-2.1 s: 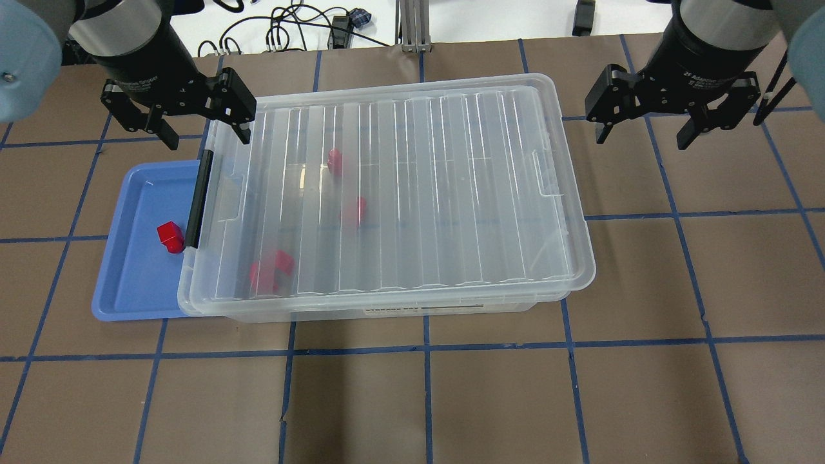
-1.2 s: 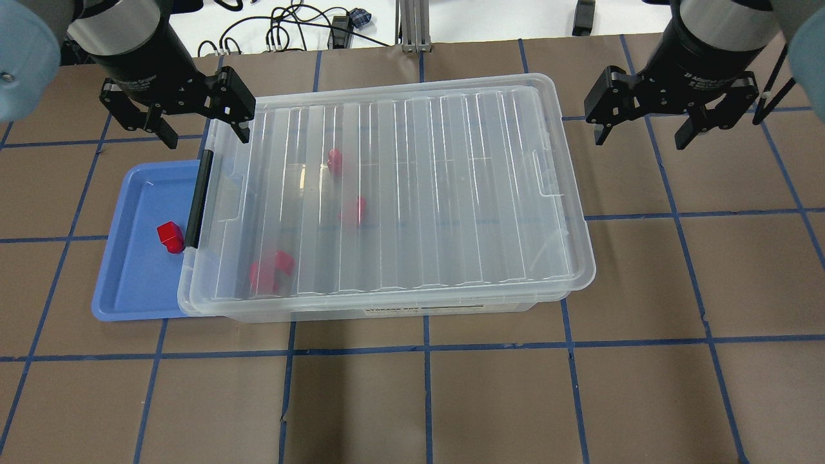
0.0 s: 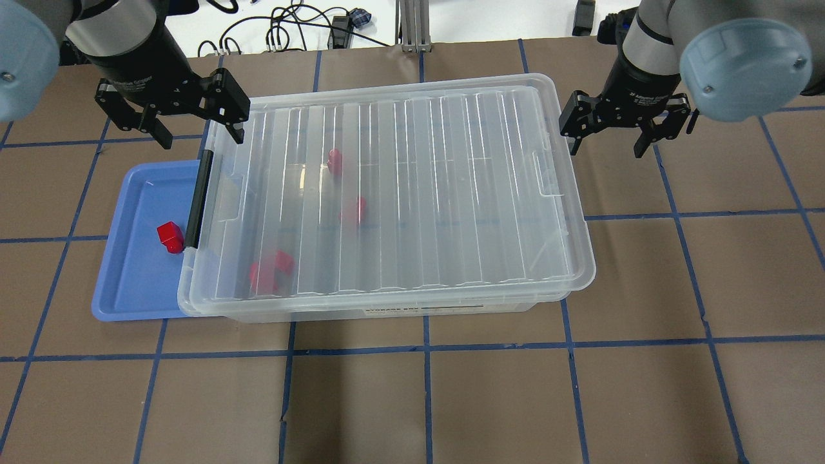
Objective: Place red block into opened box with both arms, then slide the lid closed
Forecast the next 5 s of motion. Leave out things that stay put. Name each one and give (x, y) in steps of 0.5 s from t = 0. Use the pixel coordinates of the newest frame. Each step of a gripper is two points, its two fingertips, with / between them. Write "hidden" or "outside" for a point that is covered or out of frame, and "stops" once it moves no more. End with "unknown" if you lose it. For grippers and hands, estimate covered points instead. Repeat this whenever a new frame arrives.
clear plastic lid: (388, 192) (388, 192) (389, 192) (391, 191) (405, 190) (438, 189) (465, 187) (495, 185) (515, 184) (526, 183) (528, 183)
red block: (170, 237) (170, 237) (170, 237) (170, 237) (170, 237) (170, 237) (170, 237) (161, 226) (147, 185) (174, 140) (250, 161)
robot's left gripper: (173, 144)/(239, 139) (148, 148)/(210, 144) (121, 144)/(176, 145) (110, 155)/(159, 158) (109, 188)/(156, 189) (131, 226)/(176, 223) (148, 244)/(191, 238) (161, 239)/(179, 237) (128, 182)/(147, 180) (173, 140)/(194, 138) (244, 167)/(265, 166)
robot's right gripper: (575, 151)/(634, 153) (564, 161)/(621, 164) (557, 166)/(611, 168) (558, 167)/(612, 170) (579, 163)/(633, 167) (609, 157)/(664, 159) (635, 154)/(690, 153) (666, 154)/(721, 151) (688, 153)/(744, 148) (699, 148)/(754, 141) (700, 147)/(755, 139)

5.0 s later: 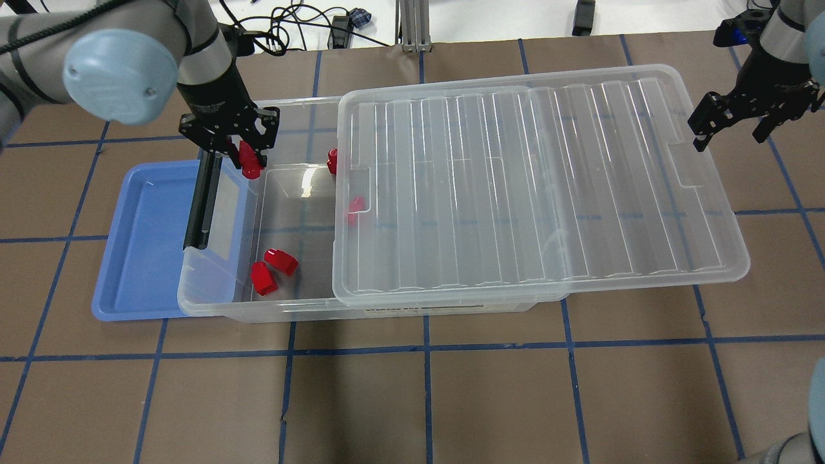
red block: (249, 160) (271, 189) (281, 204) (290, 217) (299, 220) stops
robot's left gripper: (243, 166)/(263, 164) (267, 192)/(285, 191) (280, 210)/(298, 209) (284, 220)/(301, 219) (263, 191)/(303, 188) (245, 170)/(295, 167) (212, 141)/(273, 138) (195, 139)/(260, 136) stops
robot's right gripper: (700, 147)/(755, 139) (704, 139)/(760, 131) (726, 109)/(789, 99) (729, 102)/(793, 93) (730, 105)/(793, 95) (727, 111)/(789, 101) (719, 122)/(778, 114) (732, 136)/(790, 131) (724, 154)/(780, 150) (718, 159)/(774, 156) (707, 159)/(762, 154)

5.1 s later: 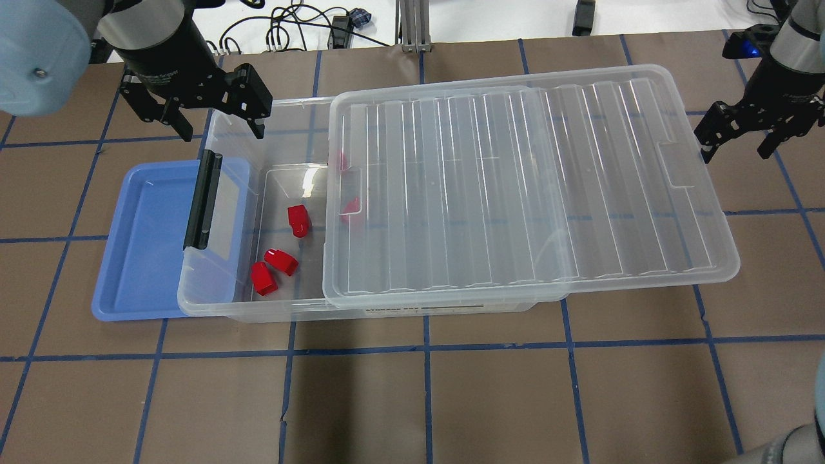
clear plastic lid: (520, 184) (496, 186) (473, 187) (446, 189) (420, 191) (402, 191) (393, 192) stops
robot's right gripper: (704, 159)/(759, 155) (680, 157)/(736, 155) (659, 160)/(715, 160) (635, 160)/(691, 161) (607, 161)/(664, 162) (590, 161)/(646, 164) (580, 161)/(636, 165) (579, 160)/(634, 166) (578, 160)/(633, 165) (591, 139)/(651, 144) (610, 138)/(681, 144)

